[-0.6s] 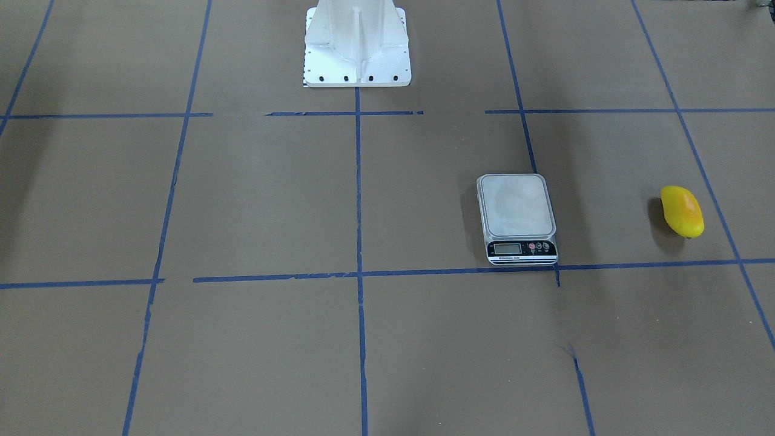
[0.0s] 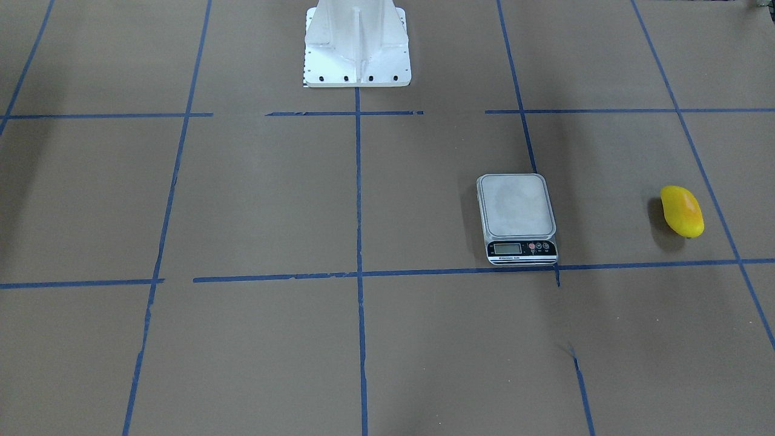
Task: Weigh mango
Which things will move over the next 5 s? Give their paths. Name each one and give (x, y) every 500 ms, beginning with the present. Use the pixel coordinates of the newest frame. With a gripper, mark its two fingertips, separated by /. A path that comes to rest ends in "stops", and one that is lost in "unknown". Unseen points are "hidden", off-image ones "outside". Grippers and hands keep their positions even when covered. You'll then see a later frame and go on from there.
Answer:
yellow mango: (682, 211) (682, 211) (682, 211) (682, 211) (682, 211) (683, 199) (665, 192) (615, 200) (565, 208) (529, 213) (529, 213)
robot's left gripper: outside outside/(758, 171) (727, 194)/(688, 192) (708, 204)/(669, 201) (693, 212)/(665, 210) (691, 193)/(664, 192) (653, 188)/(626, 190) (555, 194)/(531, 197) (535, 204)/(511, 207) (565, 210)/(527, 212) (686, 211)/(635, 209)

